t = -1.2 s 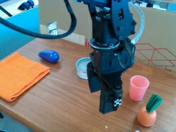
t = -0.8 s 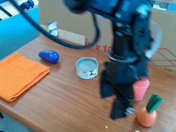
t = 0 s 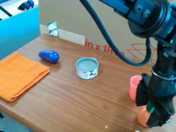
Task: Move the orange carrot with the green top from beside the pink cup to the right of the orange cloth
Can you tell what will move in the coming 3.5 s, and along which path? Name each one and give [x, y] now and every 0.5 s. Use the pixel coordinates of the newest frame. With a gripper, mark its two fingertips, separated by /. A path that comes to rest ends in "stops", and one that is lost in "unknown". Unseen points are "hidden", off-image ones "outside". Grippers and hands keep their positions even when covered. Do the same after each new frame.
orange toy carrot with green top: [149, 111] [147, 108] [145, 105] [133, 95] [72, 88] [42, 89] [42, 88] [43, 87]
black robot gripper: [142, 105]/[155, 126] [142, 101]/[152, 116] [143, 97]/[149, 107] [133, 85]/[136, 91] [70, 78]/[73, 83] [38, 79]/[41, 84] [33, 76]/[41, 81] [30, 72]/[43, 77]

